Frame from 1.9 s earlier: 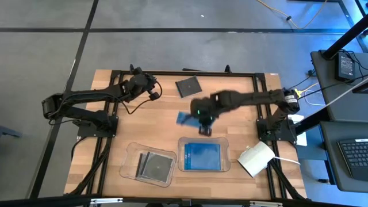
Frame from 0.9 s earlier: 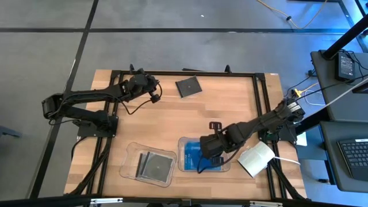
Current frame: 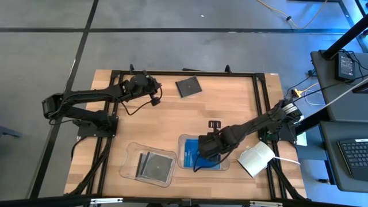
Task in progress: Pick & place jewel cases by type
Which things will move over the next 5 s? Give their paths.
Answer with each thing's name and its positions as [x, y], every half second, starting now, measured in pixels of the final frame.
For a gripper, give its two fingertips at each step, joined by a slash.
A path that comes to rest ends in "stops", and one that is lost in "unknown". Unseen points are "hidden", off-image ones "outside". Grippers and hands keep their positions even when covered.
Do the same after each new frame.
robot's right gripper: [209, 141]/[209, 140] [208, 141]/[208, 140] [208, 143]/[208, 138] [209, 150]/[209, 145] [208, 158]/[208, 153] [208, 158]/[208, 153] [207, 159]/[207, 155] [205, 157]/[205, 152] [204, 154]/[204, 153] [208, 144]/[208, 144] [209, 141]/[209, 140]

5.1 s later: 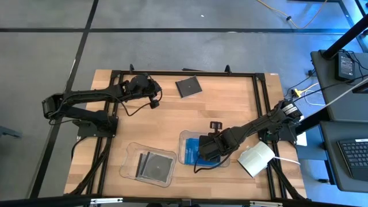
black CD jewel case: [189, 87] [189, 87] [189, 87] [189, 87] [189, 87] [189, 87] [189, 87] [189, 87] [189, 87] [188, 89] [183, 98]
robot's left gripper: [161, 88]/[161, 89] [161, 88]/[161, 89] [161, 88]/[161, 89] [161, 88]/[161, 89] [161, 88]/[161, 89] [161, 88]/[161, 89] [162, 90]/[162, 92] [163, 87]/[166, 93] [162, 87]/[166, 93] [162, 87]/[166, 93] [159, 92]/[162, 98]
robot's right gripper: [209, 141]/[209, 140] [209, 147]/[210, 141] [206, 150]/[207, 142] [206, 155]/[207, 146] [201, 143]/[201, 134] [197, 111]/[198, 104] [198, 95]/[200, 89] [202, 90]/[205, 85] [196, 89]/[199, 84] [192, 92]/[195, 87] [191, 104]/[193, 99]

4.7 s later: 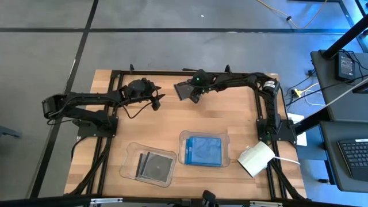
black CD jewel case: [187, 90] [181, 103] [176, 111] [175, 111] [175, 111] [175, 111] [175, 111] stops
robot's left gripper: [161, 88]/[165, 94] [158, 94]/[161, 100] [155, 106]/[157, 112] [156, 110]/[157, 116] [157, 112]/[158, 118] [159, 111]/[160, 117] [159, 111]/[160, 116] [164, 111]/[164, 117] stops
robot's right gripper: [191, 95]/[195, 90] [189, 111]/[190, 105] [182, 114]/[182, 108] [178, 113]/[178, 107] [190, 111]/[190, 105] [190, 110]/[191, 104] [189, 113]/[189, 107] stops

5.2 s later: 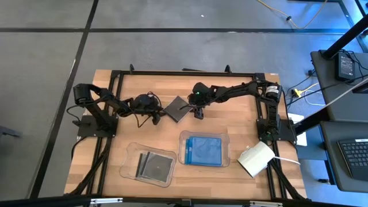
robot's left gripper: [165, 110]/[167, 115] [165, 110]/[167, 114] [165, 111]/[167, 114] [165, 110]/[166, 115] [166, 114]/[166, 119] [167, 115]/[167, 120] [169, 116]/[168, 122] [171, 112]/[170, 118] [173, 108]/[173, 115] [174, 104]/[174, 111] [174, 105]/[174, 111]

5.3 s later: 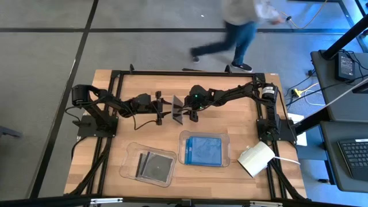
robot's right gripper: [183, 114]/[183, 108] [183, 114]/[183, 108] [183, 114]/[183, 108] [183, 114]/[183, 108] [183, 114]/[183, 108] [183, 114]/[183, 108] [184, 114]/[184, 108] [184, 113]/[184, 107] [184, 109]/[184, 103] [185, 109]/[186, 102] [192, 92]/[195, 86]

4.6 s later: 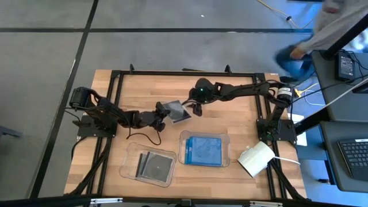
black CD jewel case: [177, 112] [177, 105] [172, 115] [160, 140] [153, 152] [153, 146] [156, 139] [158, 135] [160, 134] stops
robot's left gripper: [171, 111]/[171, 112] [171, 106]/[171, 107] [167, 111]/[167, 112] [153, 137]/[153, 138] [146, 148]/[146, 149] [149, 139]/[148, 140] [152, 131]/[151, 132] [154, 127]/[154, 128] [154, 127]/[154, 128] stops
robot's right gripper: [187, 107]/[187, 100] [192, 91]/[195, 85] [193, 92]/[196, 85] [187, 99]/[188, 92] [175, 123]/[173, 115] [177, 111]/[177, 106] [177, 110]/[177, 110] [173, 118]/[173, 118] [174, 124]/[174, 124] [173, 125]/[174, 126] [173, 126]/[173, 127]

